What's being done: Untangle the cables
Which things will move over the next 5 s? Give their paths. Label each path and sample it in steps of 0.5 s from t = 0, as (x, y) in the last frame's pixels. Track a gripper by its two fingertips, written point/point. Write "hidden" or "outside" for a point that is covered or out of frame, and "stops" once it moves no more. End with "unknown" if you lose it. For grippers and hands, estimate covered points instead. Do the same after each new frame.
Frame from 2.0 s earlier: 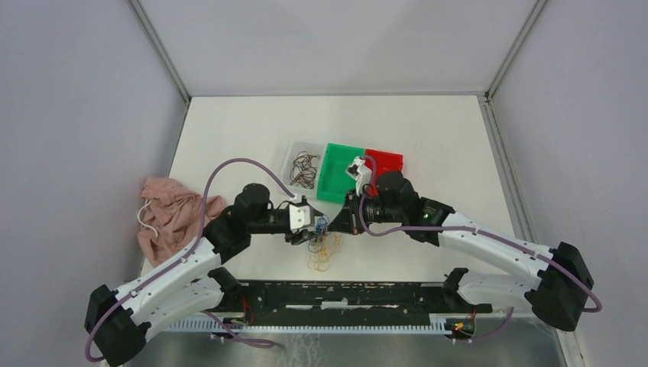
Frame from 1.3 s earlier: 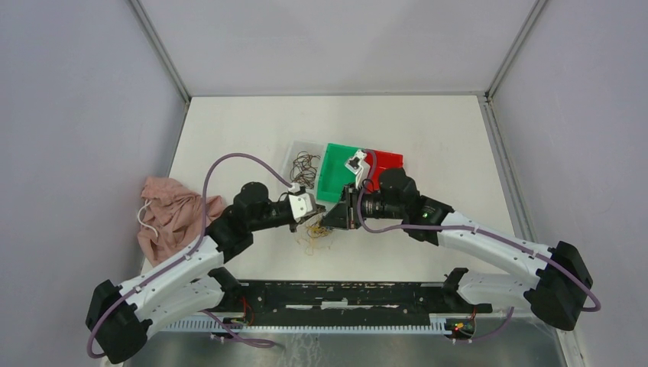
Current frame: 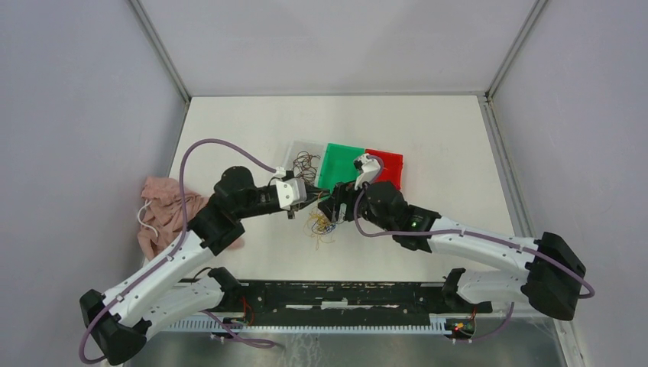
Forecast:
yellow cable: (321, 219) (324, 197) (328, 175) (311, 117) (295, 75) (316, 116) (339, 170) (340, 182) stops
yellow cable: (320, 226) (332, 213) (343, 202) (346, 210) (341, 221) (327, 223) (318, 228) stops
yellow cable: (321, 224) (332, 211) (343, 200) (347, 208) (342, 222) (328, 223) (320, 227) stops
long blue cable: (329, 225) (336, 224) (342, 223) (343, 225) (343, 230) stops
short blue cable: (328, 225) (335, 223) (342, 221) (343, 222) (342, 229) (340, 234) stops
robot's left gripper: (330, 192)/(330, 192) (331, 176)/(331, 176) (326, 140)/(326, 140) (305, 74)/(305, 74) (245, 7)/(245, 7) (319, 99)/(319, 99) (336, 129)/(336, 129) (344, 139)/(344, 139) (344, 137)/(344, 137) (341, 160)/(341, 162) (338, 153)/(342, 170)
robot's right gripper: (319, 204)/(339, 197) (321, 213)/(340, 208) (329, 226)/(347, 221) (334, 234)/(349, 230) (332, 239)/(349, 234) (326, 227)/(347, 219) (348, 226)/(372, 220) (379, 208)/(405, 208) (383, 206)/(410, 208) stops

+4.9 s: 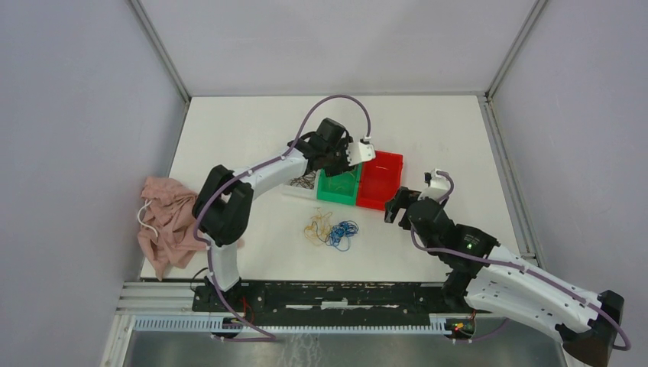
yellow cable: (318, 228) (318, 228) (318, 228) (318, 228) (318, 228) (318, 230) (318, 230) (317, 230) (311, 224) (306, 200) (293, 143)
yellow cable: (320, 227) (320, 227) (320, 227) (320, 227) (320, 228) (320, 230) (320, 230) (319, 230) (313, 223) (305, 198) (291, 139)
long blue cable: (342, 233) (342, 233) (342, 233) (342, 234) (339, 236) (339, 235) (340, 234) (341, 234) (341, 235) (344, 233) (343, 220)
short blue cable: (339, 233) (339, 233) (339, 233) (339, 234) (337, 235) (337, 235) (337, 235) (338, 234) (337, 235) (338, 231) (329, 205)
robot's left gripper: (338, 155)/(342, 170) (338, 150)/(342, 174) (311, 193)/(312, 213) (308, 203)/(312, 216) (316, 209)/(319, 220) (323, 217)/(325, 225) (323, 217)/(324, 221) (318, 213)/(321, 226) (309, 212)/(309, 212) (297, 178)/(297, 178) (269, 112)/(269, 112)
robot's right gripper: (387, 203)/(413, 207) (385, 204)/(411, 208) (363, 216)/(386, 217) (342, 216)/(363, 216) (339, 224)/(355, 222) (347, 228)/(356, 227) (351, 228)/(351, 228) (353, 229)/(353, 229) (359, 233)/(359, 233) (367, 239)/(367, 239) (373, 242)/(373, 242)

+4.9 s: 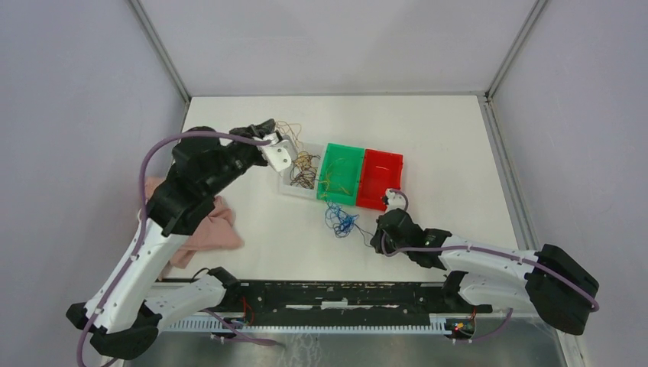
yellow cable: (298, 152) (261, 78) (248, 86) (266, 107) (285, 128) (298, 140) (279, 107) (272, 122) (289, 141) (298, 160) (303, 172)
yellow cable: (296, 149) (258, 69) (249, 77) (267, 99) (286, 121) (299, 133) (279, 99) (274, 116) (290, 135) (298, 155) (303, 166)
long blue cable: (342, 220) (345, 220) (348, 242) stops
short blue cable: (333, 211) (299, 163) (253, 155) (273, 172) (294, 190) (316, 206) (344, 216) (368, 189) (377, 189) (378, 193) (378, 196)
robot's left gripper: (274, 121)/(274, 121) (222, 40)/(222, 40) (226, 46)/(226, 46) (278, 109)/(278, 109) (284, 117)/(284, 117) (284, 117)/(284, 117) (261, 73)/(261, 73) (256, 85)/(256, 85) (277, 108)/(277, 108) (292, 132)/(292, 132) (295, 144)/(295, 144)
robot's right gripper: (372, 242)/(372, 242) (381, 246)/(381, 246) (361, 233)/(375, 231) (323, 215)/(340, 203) (304, 218)/(318, 204) (312, 204)/(312, 204) (342, 224)/(342, 224) (359, 192)/(359, 192) (373, 178)/(383, 178) (354, 157)/(378, 154) (323, 172)/(337, 156)

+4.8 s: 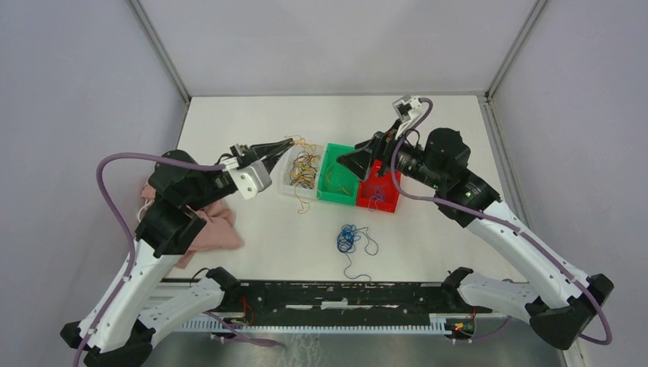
yellow cable: (303, 170) (303, 174) (317, 180) (329, 187) (326, 190) (323, 189) (316, 185) (306, 174) (289, 156) (268, 139) (252, 123)
yellow cable: (303, 165) (303, 168) (319, 175) (332, 182) (330, 185) (328, 186) (321, 184) (313, 175) (295, 160) (272, 143) (256, 122)
robot's left gripper: (294, 140)/(294, 140) (293, 146)/(293, 146) (291, 152)/(291, 152) (276, 146)/(281, 153) (300, 183)/(306, 211) (304, 197)/(306, 211) (283, 163)/(283, 163) (259, 127)/(259, 127) (235, 79)/(235, 79) (225, 76)/(225, 76) (187, 30)/(187, 30)
robot's right gripper: (337, 158)/(354, 147) (311, 174)/(323, 157) (321, 154)/(321, 154) (342, 170)/(342, 170) (335, 171)/(335, 171) (333, 172)/(333, 172) (335, 174)/(335, 174) (338, 190)/(338, 190) (338, 212)/(344, 211) (335, 206)/(347, 202) (339, 220)/(351, 216)

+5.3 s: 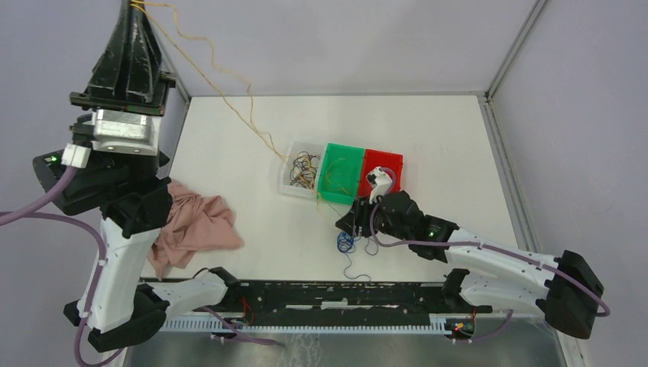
yellow cable: (235, 109) (188, 104) (118, 121) (254, 169) (264, 182) (270, 195) (273, 201) (272, 204) (272, 206) (273, 212) (274, 215)
yellow cable: (238, 103) (191, 106) (123, 111) (262, 161) (268, 168) (272, 174) (273, 177) (273, 179) (284, 173) (307, 145) (323, 142)
robot's left gripper: outside outside (30, 17)/(30, 17) (215, 81)/(215, 81) (238, 105)/(238, 105) (241, 110)/(241, 110) (244, 115)/(244, 116) (244, 117)/(244, 117) (244, 123)/(245, 124) (246, 141)/(251, 145) (243, 140)/(248, 144)
robot's right gripper: (337, 223)/(349, 219) (323, 224)/(335, 220) (326, 222)/(340, 216) (304, 188)/(321, 175) (298, 195)/(312, 182) (289, 200)/(303, 186) (283, 188)/(295, 171) (265, 182)/(276, 160) (275, 159)/(275, 159) (303, 135)/(303, 135) (335, 117)/(335, 117)

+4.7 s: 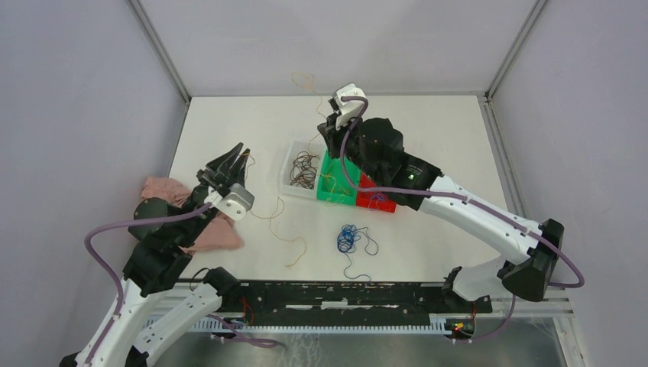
yellow cable: (273, 215) (274, 216) (275, 217) (275, 217) (278, 219) (289, 220) (294, 224) (293, 228) (285, 223) stops
yellow cable: (318, 132) (327, 151) (335, 170) (338, 176) (336, 152) (335, 137) (338, 121) (342, 103) (344, 95) (347, 89) (350, 124)
robot's left gripper: (245, 142)/(250, 146) (241, 135)/(246, 139) (239, 135)/(245, 140) (240, 136)/(245, 140) (248, 142)/(253, 146) (273, 153)/(277, 157) (273, 171)/(278, 177) (274, 195)/(281, 225) (285, 177)/(295, 209) (312, 135)/(329, 159) (315, 123)/(331, 146)
robot's right gripper: (320, 124)/(320, 124) (335, 125)/(335, 125) (341, 142)/(341, 142) (341, 163)/(341, 163) (342, 127)/(342, 127) (336, 116)/(336, 116) (339, 92)/(339, 92) (342, 82)/(342, 82) (347, 80)/(347, 80) (347, 69)/(347, 69) (343, 109)/(343, 109)

